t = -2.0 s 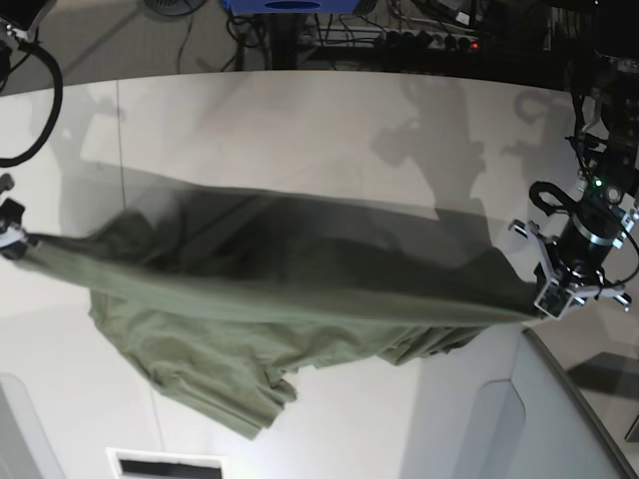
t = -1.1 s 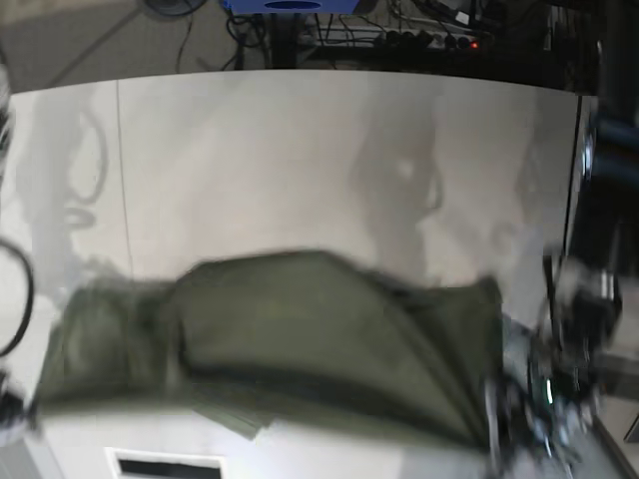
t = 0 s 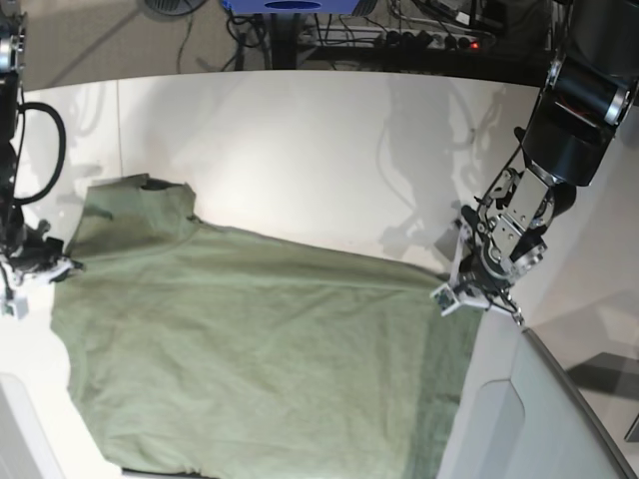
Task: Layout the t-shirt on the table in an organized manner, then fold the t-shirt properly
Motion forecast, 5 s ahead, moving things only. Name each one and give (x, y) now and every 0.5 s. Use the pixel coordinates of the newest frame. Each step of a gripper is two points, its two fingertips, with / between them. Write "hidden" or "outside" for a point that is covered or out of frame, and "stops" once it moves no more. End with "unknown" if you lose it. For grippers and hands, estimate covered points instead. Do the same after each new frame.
green t-shirt: (258, 349) (257, 338) (258, 326) (259, 318) (256, 312) (256, 311) (256, 311) (256, 311) (256, 310) (256, 310) (250, 296)
robot's left gripper: (472, 294)/(471, 292) (466, 259)/(465, 258) (472, 230)/(471, 229) (473, 221)/(472, 219) (485, 234)/(468, 211) (497, 286)/(457, 246) (452, 229)/(452, 229) (504, 212)/(504, 212) (508, 216)/(508, 216) stops
robot's right gripper: (66, 278)/(64, 278) (57, 239)/(56, 239) (62, 225)/(60, 224) (58, 215)/(57, 214) (69, 220)/(47, 212) (71, 232)/(40, 222) (109, 195)/(109, 195) (118, 156)/(117, 156) (101, 153)/(100, 153) (117, 177)/(117, 176) (117, 132)/(117, 132)

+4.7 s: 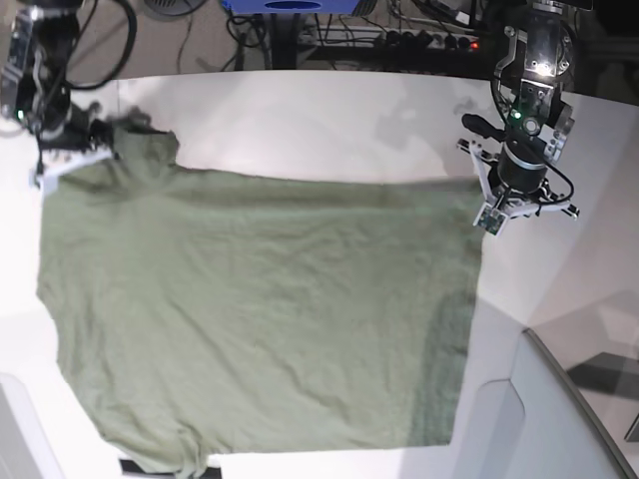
green t-shirt: (254, 304) (247, 291) (244, 282) stops
robot's left gripper: (505, 217)/(505, 217) (505, 218)/(505, 218) (518, 218)/(518, 218) (502, 216)/(502, 216) (502, 207)/(502, 207) (502, 208)/(502, 208) (503, 208)/(502, 208) (490, 193)/(490, 193) (512, 171)/(512, 171) (501, 171)/(501, 171) (508, 172)/(495, 171)
robot's right gripper: (106, 152)/(106, 152) (110, 145)/(110, 145) (70, 125)/(62, 117) (98, 114)/(83, 103) (97, 119)/(97, 118) (102, 122)/(83, 109) (101, 116)/(82, 102) (75, 149)/(57, 135) (65, 168)/(48, 152) (65, 172)/(48, 156) (70, 165)/(69, 165)

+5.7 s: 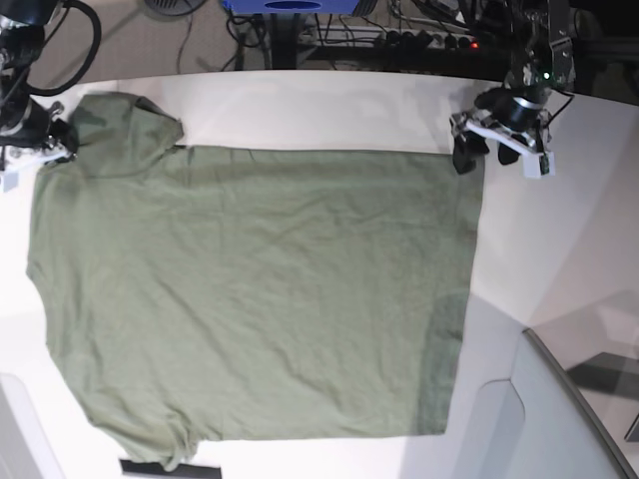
green t-shirt: (244, 282) (244, 282) (243, 281) (247, 290) (250, 299) (251, 314) (252, 319) (252, 319) (252, 319) (252, 319) (257, 322)
robot's left gripper: (499, 158)/(462, 166) (476, 166)/(469, 168) (473, 181)/(471, 181) (504, 186)/(502, 186) (471, 231)/(468, 232) (471, 271)/(468, 271) (453, 269)/(451, 269) (560, 283)/(511, 296) (554, 205)/(504, 212) stops
robot's right gripper: (72, 163)/(72, 162) (73, 163)/(72, 162) (65, 181)/(64, 180) (57, 192)/(57, 191) (48, 251)/(47, 251) (64, 267)/(63, 267) (76, 288)/(55, 271) (61, 232)/(37, 212) (86, 225)/(60, 204) (86, 219)/(85, 219) (80, 317)/(79, 317)

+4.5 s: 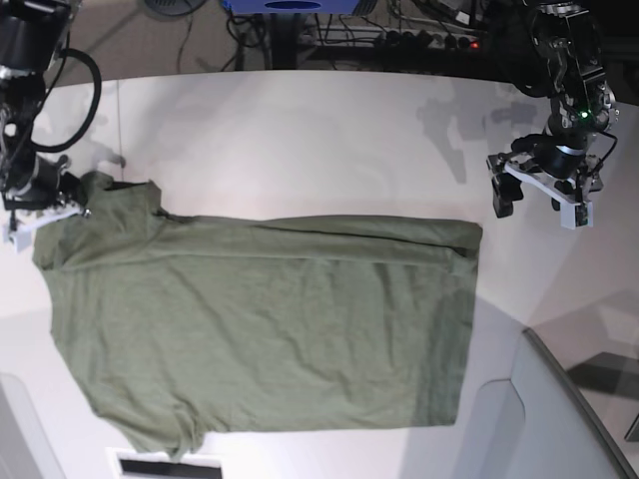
robot's left gripper: (554, 206)/(504, 214) (554, 206)/(504, 213) (550, 194)/(502, 202) (557, 197)/(508, 204) (547, 193)/(499, 201) (541, 188)/(493, 197) (525, 189)/(484, 211) (493, 219)/(471, 237) (485, 225)/(463, 243) (480, 227)/(458, 244) (469, 226)/(466, 228)
robot's right gripper: (86, 219)/(85, 219) (80, 317)/(79, 317) (89, 356)/(75, 342) (55, 264)/(43, 228) (50, 252)/(48, 213) (53, 239)/(53, 227) (57, 230)/(57, 229) stops

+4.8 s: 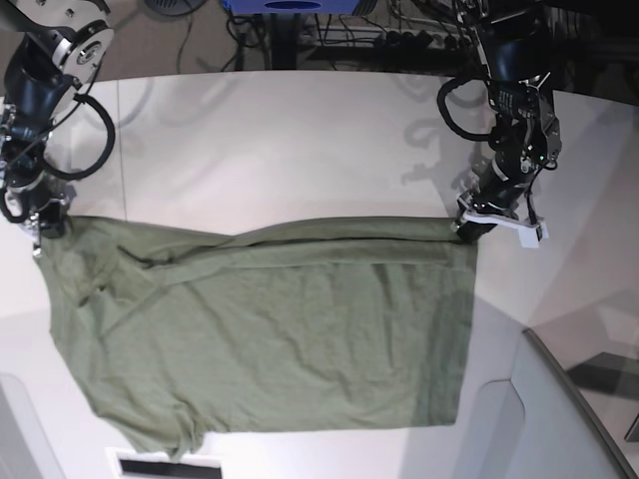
green t-shirt: (259, 324) (255, 343) (252, 349) (252, 324) (252, 298) (252, 272) (257, 246) (259, 231) (261, 217) stops
robot's left gripper: (470, 227)/(466, 230) (468, 230)/(467, 231) (487, 298)/(485, 298) (476, 249)/(474, 250) (475, 201)/(474, 201) (483, 179)/(481, 180) (493, 147)/(491, 147) (495, 126)/(493, 127) (497, 121)/(496, 121) (497, 113)/(495, 114) (497, 110)/(495, 110)
robot's right gripper: (57, 230)/(57, 228) (58, 234)/(57, 232) (11, 302)/(10, 301) (21, 259)/(21, 257) (37, 215)/(36, 214) (39, 184)/(39, 182) (43, 154)/(42, 153) (41, 130)/(40, 129) (47, 120)/(46, 119) (45, 121)/(45, 119) (48, 127)/(43, 113)

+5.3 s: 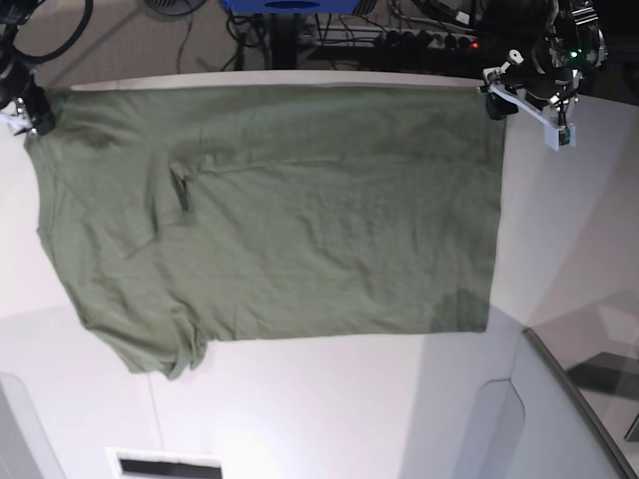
green t-shirt: (261, 214) (261, 214) (261, 214) (261, 214) (261, 214) (261, 213) (265, 211) (270, 207) stops
robot's left gripper: (527, 108)/(495, 114) (616, 133)/(582, 150) (557, 214)/(515, 216) (567, 202)/(526, 205) (563, 188)/(523, 193) stops
robot's right gripper: (47, 134)/(39, 112) outside (40, 274)/(13, 261) (57, 263)/(31, 251) (52, 257)/(49, 256) (45, 265)/(43, 264) (64, 235)/(62, 235) (82, 189)/(74, 187) (94, 280)/(61, 274) (107, 270)/(81, 261) (99, 269)/(84, 264)

